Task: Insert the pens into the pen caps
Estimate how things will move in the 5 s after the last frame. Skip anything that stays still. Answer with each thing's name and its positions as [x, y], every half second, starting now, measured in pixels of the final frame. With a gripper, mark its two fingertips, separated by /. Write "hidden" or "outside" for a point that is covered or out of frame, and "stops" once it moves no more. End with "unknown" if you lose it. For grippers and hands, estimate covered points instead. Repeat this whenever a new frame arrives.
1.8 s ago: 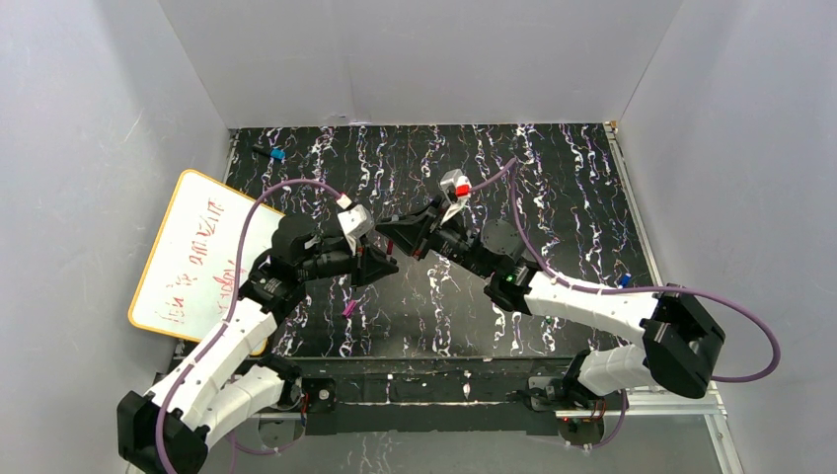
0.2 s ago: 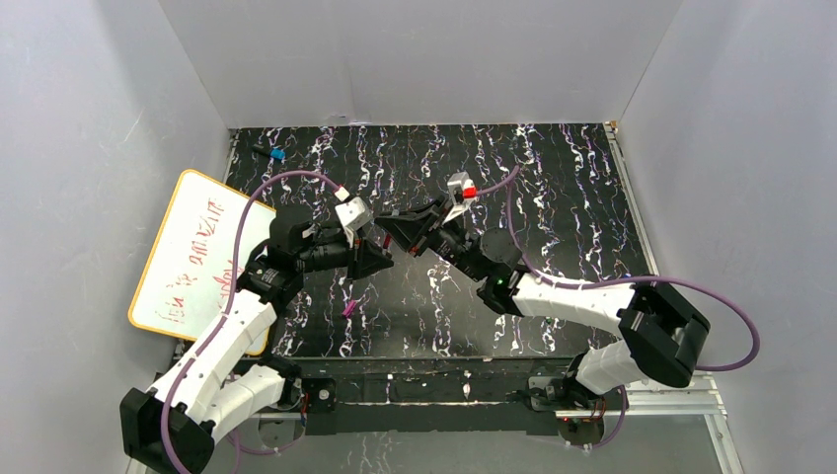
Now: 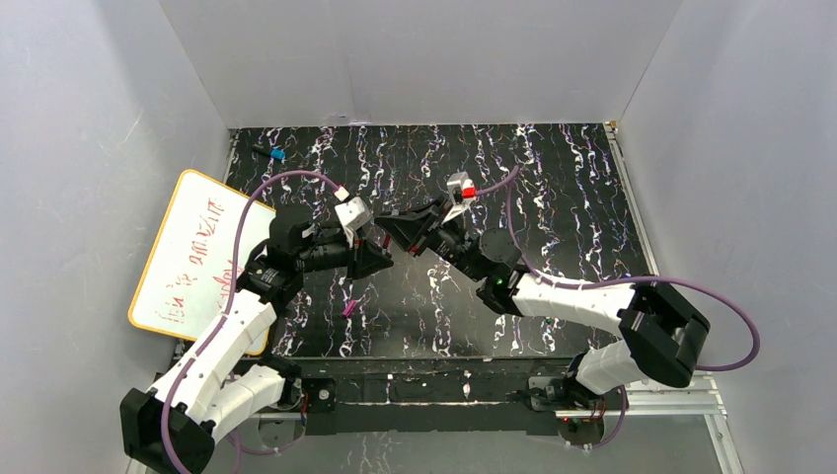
red pen: [386, 244] [382, 226] [378, 222] [378, 218] [377, 203] hidden hidden hidden hidden [358, 224] [358, 224]
translucent cap of the red pen: hidden [385, 211] [381, 206] [382, 201] [379, 183] hidden hidden hidden hidden [362, 210] [362, 210]
robot's left gripper: [392, 258]/[393, 259] [389, 250]/[390, 251] [384, 246]/[385, 247] [384, 244]/[384, 245] [374, 219]/[375, 219] [362, 241]/[363, 241] [357, 243]/[358, 243] [353, 241]/[357, 242] [338, 218]/[358, 220] [334, 258]/[360, 259] [342, 277]/[358, 277]
robot's right gripper: [376, 219]/[379, 216] [367, 230]/[374, 222] [363, 234]/[377, 220] [397, 208]/[419, 188] [476, 206]/[501, 189] [490, 221]/[515, 204] [491, 224]/[516, 207] [489, 224]/[514, 207] [486, 226]/[511, 210] [451, 243]/[476, 232] [465, 240]/[486, 236]

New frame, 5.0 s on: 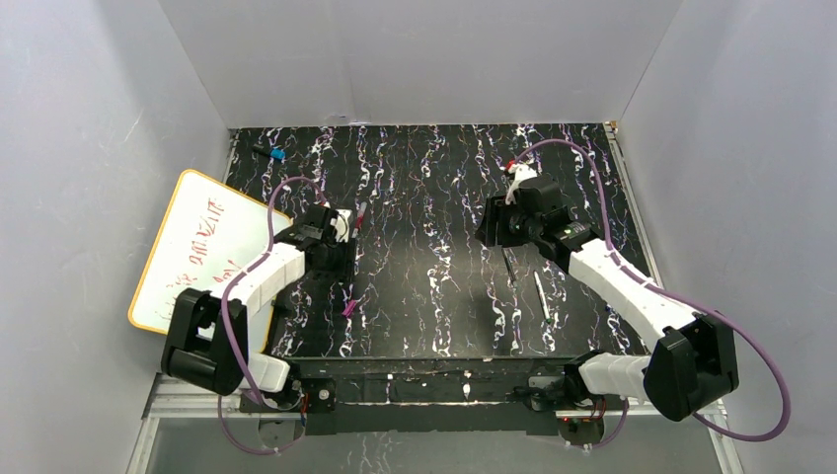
dark blue pen: [509, 266] [509, 266] [509, 266] [509, 266] [509, 266] [509, 266] [508, 265] [507, 264] [505, 262] [481, 218] [438, 215]
robot's left gripper: [341, 281]/[354, 281] [347, 272]/[355, 273] [351, 270]/[352, 270] [396, 267]/[396, 267] [418, 267]/[419, 267] [406, 258]/[430, 266] [392, 236]/[418, 244] [386, 230]/[412, 236] [387, 229]/[412, 235] [410, 221]/[427, 233] [424, 217]/[432, 230]
robot's right gripper: [475, 233]/[496, 232] [478, 239]/[498, 237] [477, 236]/[497, 233] [486, 229]/[506, 227] [501, 248]/[521, 252] [506, 252]/[521, 255] [501, 249]/[515, 251] [508, 253]/[515, 253] [501, 248]/[501, 248] [472, 177]/[473, 177] [423, 192]/[423, 192]

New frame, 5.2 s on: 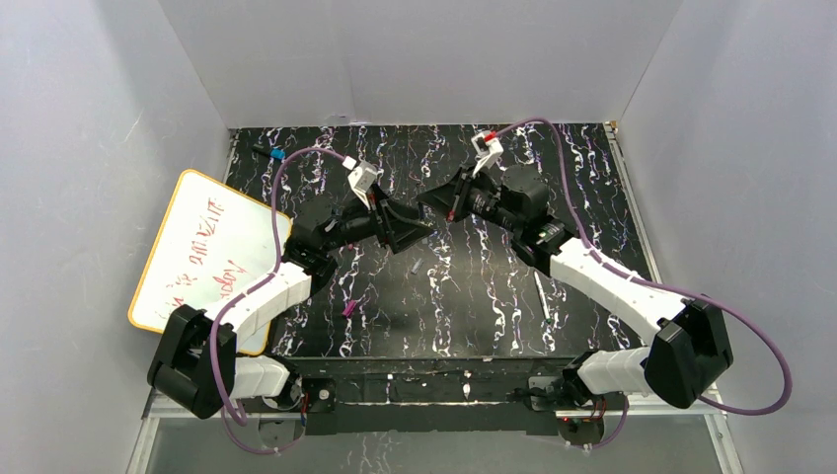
dark blue pen: [421, 213] [413, 212] [410, 210] [410, 209] [401, 211] [377, 219] [357, 219] [350, 218] stops
robot's left gripper: [424, 217]/[432, 229] [425, 217]/[430, 225] [428, 223]/[431, 229] [428, 223]/[428, 223] [416, 227]/[417, 228] [382, 234]/[383, 234] [364, 232]/[364, 233] stops
robot's right gripper: [420, 193]/[421, 193] [411, 194]/[412, 194] [412, 188]/[412, 188] [411, 186]/[411, 186] [450, 203]/[463, 198] [452, 239]/[477, 235] [435, 247]/[446, 224] [409, 265]/[407, 249] [411, 265]/[409, 250] [416, 265]/[413, 251] [417, 269]/[415, 257]

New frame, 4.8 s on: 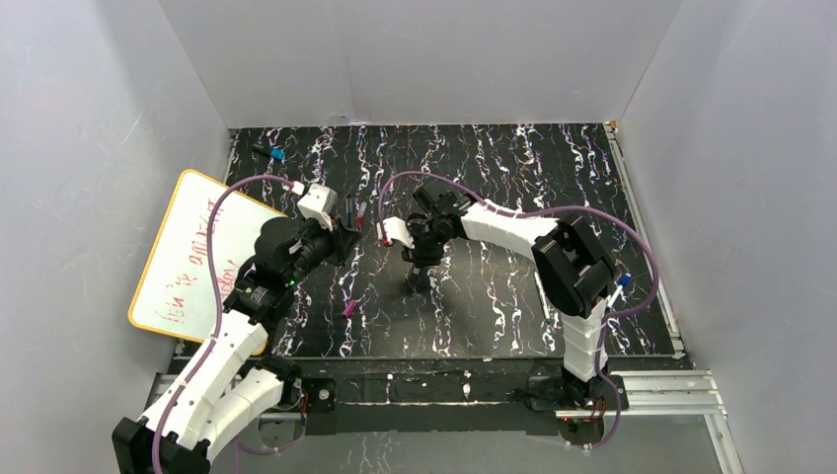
dark blue pen: [349, 219] [349, 219] [349, 219] [349, 219] [350, 219] [352, 220] [368, 231] [384, 243] stops
clear pen cap: [416, 266] [416, 266] hidden hidden hidden hidden hidden [381, 215] stops
robot's left gripper: [361, 232]/[362, 232] [361, 232]/[362, 232] [361, 233]/[362, 233] [361, 233]/[362, 233] [361, 233]/[362, 233] [363, 234]/[364, 235] [380, 249]/[381, 249] [396, 256]/[397, 257] [404, 265]/[404, 266] stops
robot's right gripper: [416, 267]/[414, 253] [415, 267]/[414, 256] [417, 271]/[415, 260] [408, 276]/[407, 270] [409, 274]/[408, 270] [406, 229]/[408, 224] [401, 182]/[404, 179] [391, 187]/[392, 183] [376, 207]/[376, 203] [377, 205]/[377, 200] [382, 202]/[382, 197]

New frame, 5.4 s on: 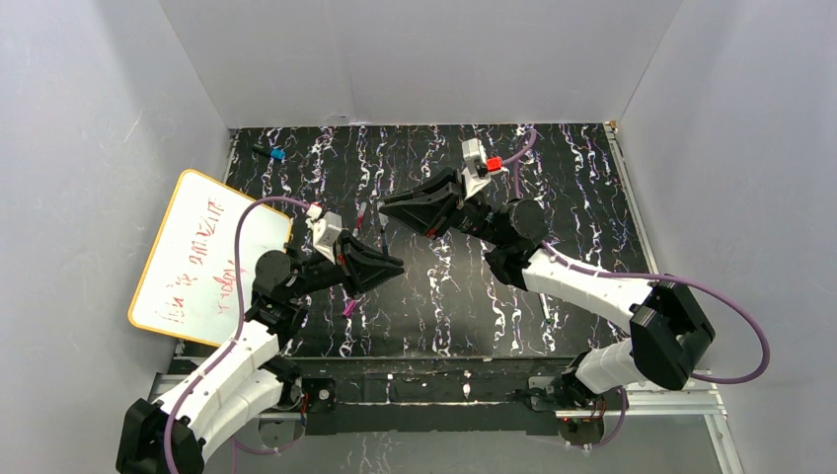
clear pen cap: [383, 217] [382, 219] [382, 222] [382, 225] [384, 231] [390, 233] [396, 232] [393, 231] [395, 230] [398, 229] hidden
robot's right gripper: [381, 205]/[382, 200] [380, 207]/[381, 202] [379, 211]/[379, 206] [379, 214]/[379, 209] [383, 224]/[383, 219] [391, 218]/[391, 213] [397, 228]/[398, 223] [392, 226]/[393, 222] [383, 250]/[387, 221] [373, 232]/[375, 217] [373, 232]/[374, 219]

